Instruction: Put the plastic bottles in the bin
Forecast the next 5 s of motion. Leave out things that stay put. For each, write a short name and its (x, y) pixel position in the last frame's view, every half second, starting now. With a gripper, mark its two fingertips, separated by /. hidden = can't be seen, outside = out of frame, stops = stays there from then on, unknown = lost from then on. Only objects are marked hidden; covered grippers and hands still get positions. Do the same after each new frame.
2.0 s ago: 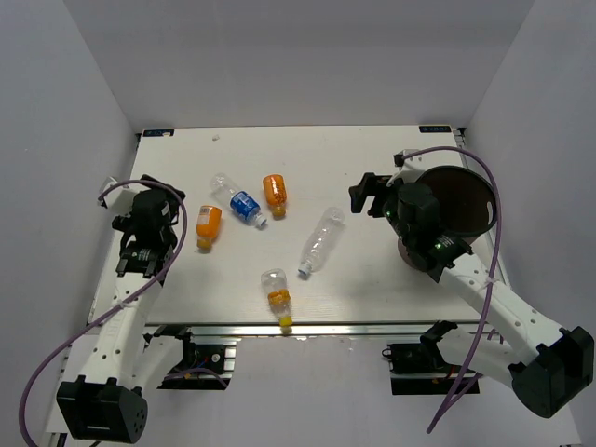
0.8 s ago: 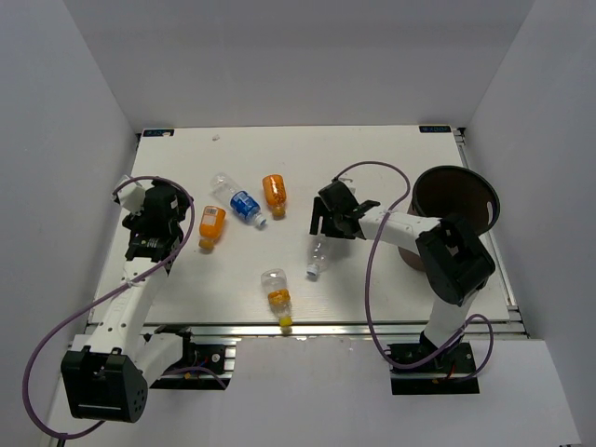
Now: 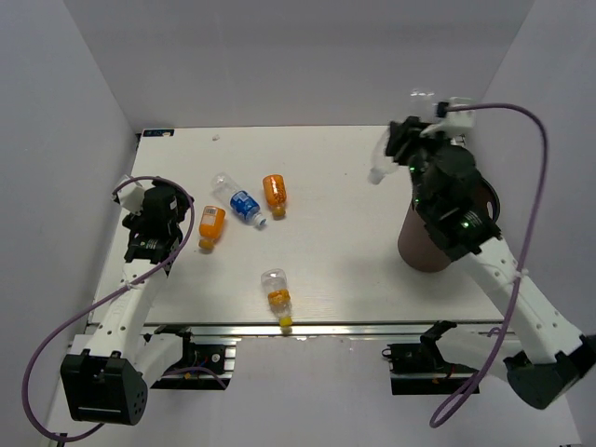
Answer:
clear unlabelled bottle: (399, 137) hidden hidden (426, 208) (426, 208) (426, 208) (426, 208) (426, 208) (426, 208) (426, 208) hidden
clear bottle with yellow cap: (277, 296) (277, 296) (277, 296) (277, 296) (278, 296) (304, 273) (367, 214) (429, 155) (444, 184) (445, 222) hidden
robot's left gripper: (158, 218)/(178, 193) (159, 218)/(179, 194) (159, 218)/(179, 194) (161, 220)/(182, 196) (163, 220)/(184, 197) (162, 220)/(182, 196) (159, 219)/(179, 194) (163, 220)/(184, 197) (172, 219)/(194, 198) (174, 218)/(197, 199) (193, 224)/(218, 212)
robot's right gripper: (392, 122)/(412, 124) (462, 156)/(495, 170) (447, 147)/(484, 159) (317, 190)/(345, 180) (270, 277)/(292, 259) (263, 292)/(282, 278) (273, 252)/(291, 242) (419, 130)/(446, 135) (447, 164)/(482, 177) (408, 158)/(442, 161) (354, 171)/(383, 167)

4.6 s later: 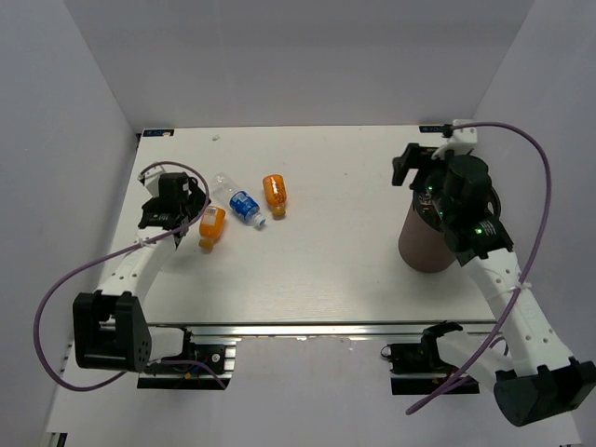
orange bottle with barcode label: (211, 226) (212, 227) (213, 228) (221, 229) (249, 232) (276, 235) (295, 237) (297, 237) (297, 237) (297, 234) (314, 210)
robot's left gripper: (176, 217)/(200, 198) (194, 225)/(220, 213) (200, 236)/(226, 226) (201, 234)/(221, 226) (250, 199)/(270, 204) (287, 230)/(301, 246) (294, 238)/(304, 257) (297, 239)/(306, 258) (298, 239)/(307, 259) (292, 231)/(306, 257) (280, 219)/(300, 241)
robot's right gripper: (395, 159)/(428, 159) (353, 171)/(381, 167) (351, 173)/(379, 168) (349, 181)/(377, 176) (331, 196)/(352, 188) (309, 221)/(323, 209) (304, 243)/(312, 224) (297, 251)/(303, 229) (297, 248)/(302, 231) (296, 242)/(302, 226) (315, 205)/(330, 195)

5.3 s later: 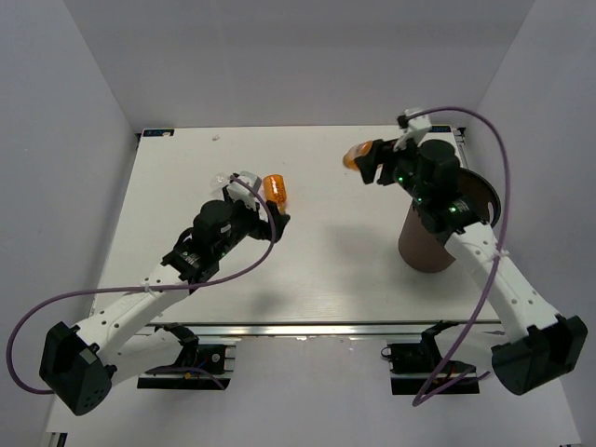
orange bottle with barcode label: (362, 155) (451, 140) hidden hidden hidden (446, 197) stops
clear bottle with blue label: (237, 199) (237, 199) (237, 199) (237, 199) (237, 200) (236, 204) (275, 220) (296, 231) (297, 234) (300, 229) (327, 202)
robot's left gripper: (260, 204)/(288, 215) (219, 193)/(244, 182) (222, 203)/(246, 190) (222, 207)/(245, 193) (222, 205)/(243, 189) (228, 207)/(242, 197) (264, 205)/(278, 206) (294, 225)/(303, 238) (297, 228)/(304, 242) (297, 227)/(306, 244) (283, 213)/(302, 228)
robot's right gripper: (357, 158)/(379, 153) (453, 151)/(482, 161) (444, 171)/(479, 184) (393, 169)/(427, 167) (346, 189)/(371, 175) (338, 205)/(360, 190) (313, 219)/(331, 204) (309, 211)/(327, 203) (294, 218)/(312, 212) (292, 215)/(307, 211) (310, 208)/(328, 205)

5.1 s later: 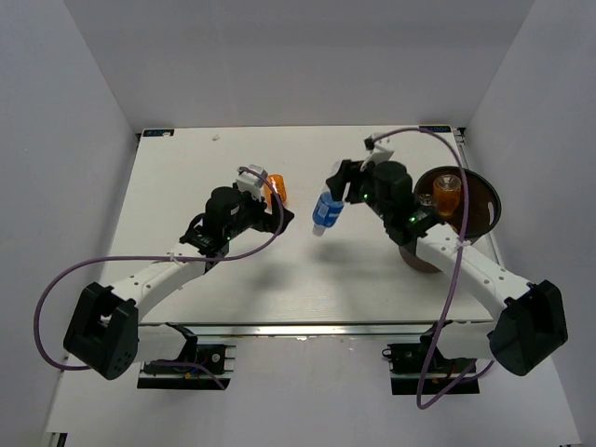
clear bottle with blue label: (332, 197) (391, 138) hidden hidden hidden hidden (462, 217) hidden hidden hidden (464, 218)
orange patterned bottle: (275, 195) (275, 195) (275, 195) (275, 195) (275, 195) (275, 195) (275, 195) (275, 195) (275, 193) (275, 192) (292, 200)
robot's left gripper: (269, 205)/(293, 214) (253, 194)/(280, 196) (251, 197)/(279, 197) (244, 192)/(268, 188) (246, 194)/(270, 190) (246, 194)/(270, 190) (246, 195)/(270, 191) (253, 193)/(276, 188) (266, 203)/(288, 201) (267, 200)/(285, 199) (282, 208)/(299, 215)
robot's right gripper: (329, 179)/(350, 177) (434, 102)/(465, 104) (488, 124)/(521, 129) (480, 152)/(510, 158) (468, 172)/(495, 180) (450, 171)/(486, 180) (428, 154)/(464, 157) (380, 165)/(409, 154) (371, 169)/(397, 158) (368, 172)/(393, 163) (353, 179)/(374, 170)

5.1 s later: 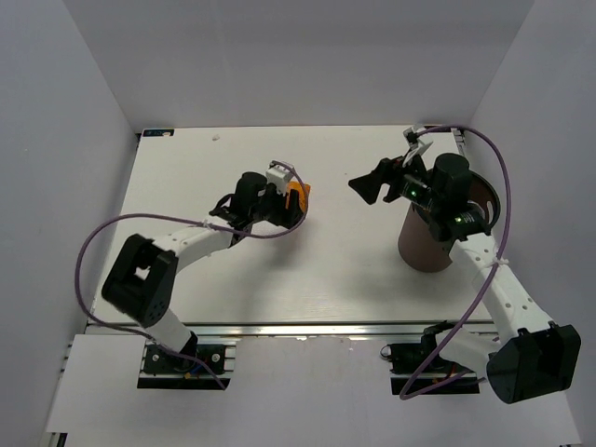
orange patterned bottle: (296, 202) (302, 206) (303, 208) (304, 210) (375, 176) (452, 145) (456, 173) (461, 184) (472, 197) stops
robot's left gripper: (287, 207)/(303, 215) (297, 208)/(309, 222) (301, 209)/(311, 225) (304, 213)/(314, 229) (287, 200)/(308, 216) (228, 189)/(254, 182) (218, 195)/(243, 184) (218, 195)/(243, 184) (217, 196)/(242, 185) (175, 204)/(200, 185) (177, 207)/(202, 189)
robot's right gripper: (350, 181)/(371, 172) (317, 208)/(331, 194) (302, 215)/(316, 202) (293, 210)/(304, 200) (334, 166)/(355, 160) (448, 143)/(477, 151) (436, 168)/(471, 177) (426, 164)/(461, 170) (348, 181)/(376, 170) (307, 216)/(334, 208) (299, 213)/(326, 209)

